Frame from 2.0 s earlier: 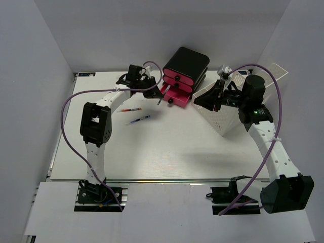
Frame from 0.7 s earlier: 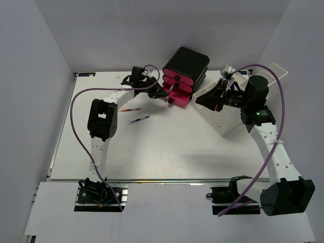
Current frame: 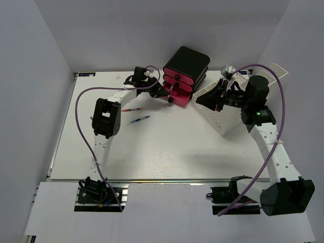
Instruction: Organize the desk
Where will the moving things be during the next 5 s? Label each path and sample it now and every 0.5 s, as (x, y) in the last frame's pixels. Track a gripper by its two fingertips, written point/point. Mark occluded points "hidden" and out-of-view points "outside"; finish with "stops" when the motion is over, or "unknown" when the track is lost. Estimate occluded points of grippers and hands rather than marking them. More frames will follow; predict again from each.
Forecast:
grey pen: (170, 93) (171, 92) (171, 91) (173, 92) (176, 92) (180, 93) hidden hidden hidden hidden hidden
robot's left gripper: (169, 94)/(169, 94) (169, 93)/(170, 93) (170, 92)/(170, 92) (169, 92)/(171, 89) (170, 91)/(172, 88) (161, 89)/(161, 89) (124, 107)/(134, 108) (99, 107)/(115, 107) (96, 107)/(113, 106) stops
robot's right gripper: (196, 100)/(196, 99) (196, 100)/(197, 98) (197, 99)/(198, 98) (197, 99)/(198, 98) (197, 99)/(198, 98) (195, 113)/(196, 103) (172, 132)/(170, 119) (150, 120)/(149, 117) (143, 120)/(143, 114) (144, 121)/(144, 115) (143, 121)/(143, 117)

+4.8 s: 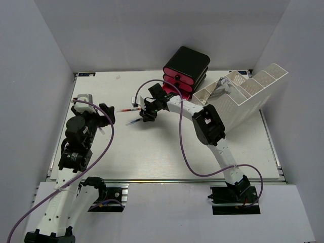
blue pen: (138, 120) (140, 123) (148, 118) (162, 92) (173, 89) (174, 90) (174, 90) (174, 90) (174, 91) hidden hidden
robot's left gripper: (95, 107)/(113, 106) (95, 108)/(112, 107) (94, 109)/(111, 108) (92, 110)/(109, 108) (92, 110)/(109, 108) (92, 110)/(109, 108) (92, 110)/(109, 108) (92, 110)/(109, 108) (98, 110)/(111, 108) (106, 119)/(113, 116) (93, 118)/(99, 114)
robot's right gripper: (143, 121)/(143, 116) (146, 123)/(146, 123) (153, 120)/(153, 120) (172, 95)/(172, 95) (177, 96)/(178, 96) (179, 94)/(180, 94) (178, 93)/(178, 93) (178, 95)/(179, 94) (173, 97)/(173, 97) (175, 122)/(176, 116) (180, 116)/(180, 115)

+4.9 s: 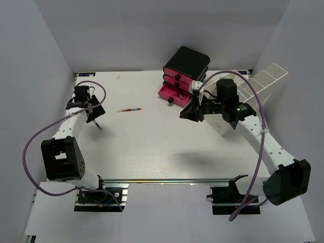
dark purple pen: (98, 126) (98, 126) (98, 126) (98, 126) (98, 125) (104, 116) (129, 110) (159, 99) (165, 93) (168, 93) (170, 93)
robot's left gripper: (94, 118)/(102, 113) (94, 125)/(102, 120) (97, 132)/(104, 128) (99, 133)/(104, 130) (100, 132)/(102, 131) (104, 127)/(105, 126) (131, 121)/(132, 121) (160, 106)/(161, 105) (167, 99)/(168, 98) (171, 99)/(172, 97) (174, 98)/(174, 96)
robot's right gripper: (179, 116)/(179, 114) (181, 116)/(181, 115) (183, 115)/(183, 114) (183, 114)/(183, 113) (183, 114)/(183, 113) (184, 113)/(184, 112) (190, 109)/(190, 108) (198, 102)/(198, 102) (200, 101)/(200, 101) stops

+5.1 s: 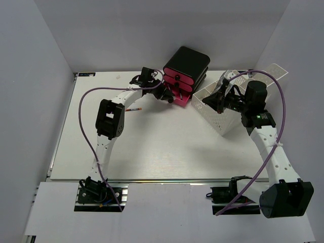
robot's left gripper: (174, 97)/(175, 96) (175, 96)/(176, 93) (177, 92)/(177, 92) (138, 103)/(146, 103) (108, 109)/(121, 108) (103, 107)/(116, 105) stops
robot's right gripper: (202, 100)/(202, 100) (203, 99)/(203, 99) (200, 106)/(203, 100) (179, 129)/(179, 118) (148, 110)/(147, 104) (141, 109)/(142, 102) (138, 112)/(139, 104) (137, 112)/(138, 104) (138, 111)/(139, 107) (140, 112)/(140, 109) (138, 114)/(138, 112)

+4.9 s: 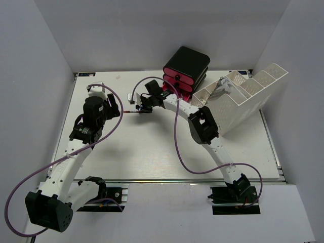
red-orange pen: (130, 112) (128, 115) (131, 124) (136, 128) (139, 127) (148, 127) (169, 97) (175, 94) (174, 92) (174, 93) hidden
robot's right gripper: (139, 113)/(139, 112) (135, 117)/(135, 116) (141, 124)/(141, 123) (150, 131)/(150, 129) (150, 129)/(150, 128) (159, 129)/(159, 129) (179, 103)/(179, 103) (183, 100)/(183, 99) (182, 96)/(182, 96) (180, 97)/(181, 96) (174, 105)/(174, 105)

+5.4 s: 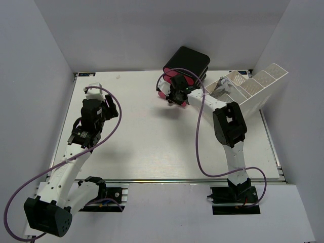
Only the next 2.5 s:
pink drawer with black knob: (175, 95) (176, 93) (177, 92) (177, 91) (178, 90) (179, 89)
robot's right gripper: (177, 100)/(177, 100) (178, 94)/(178, 94) (180, 92)/(180, 92) (176, 98)/(176, 98) (182, 97)/(182, 97) (181, 100)/(181, 100)

